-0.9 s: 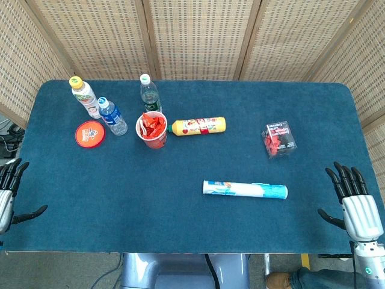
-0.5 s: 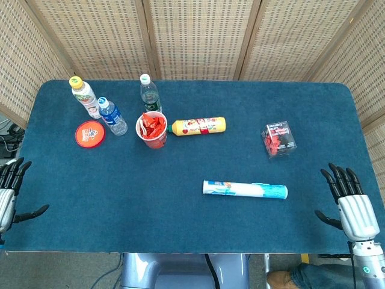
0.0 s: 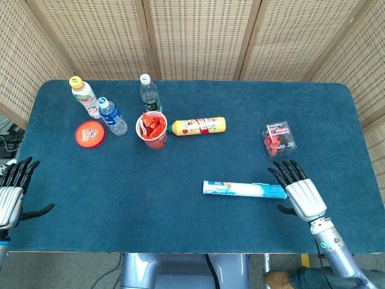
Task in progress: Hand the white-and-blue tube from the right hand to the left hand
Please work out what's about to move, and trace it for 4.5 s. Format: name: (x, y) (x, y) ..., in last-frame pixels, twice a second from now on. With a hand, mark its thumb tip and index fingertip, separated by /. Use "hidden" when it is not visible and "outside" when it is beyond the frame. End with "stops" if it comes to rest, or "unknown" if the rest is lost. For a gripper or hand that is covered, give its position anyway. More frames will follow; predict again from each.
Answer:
white-and-blue tube: (245, 190) (245, 190) (245, 189) (246, 186) (235, 185) (214, 178) (198, 173) (194, 174) stops
left robot hand: (54, 205)/(40, 161) (55, 203)/(41, 160) (55, 202)/(40, 159) (55, 201)/(41, 158) (66, 198)/(55, 155) (110, 188)/(112, 146) (149, 182)/(160, 143) (172, 182)/(181, 155) (176, 182)/(180, 164) (175, 179)/(178, 163)
right robot hand: (277, 206)/(268, 168) (254, 203)/(247, 175) (255, 198)/(249, 176) (260, 194)/(253, 176) (248, 196)/(241, 175) (228, 189)/(221, 167) (212, 185)/(206, 162) (208, 185)/(202, 163) (208, 187)/(202, 164) (215, 189)/(204, 154)

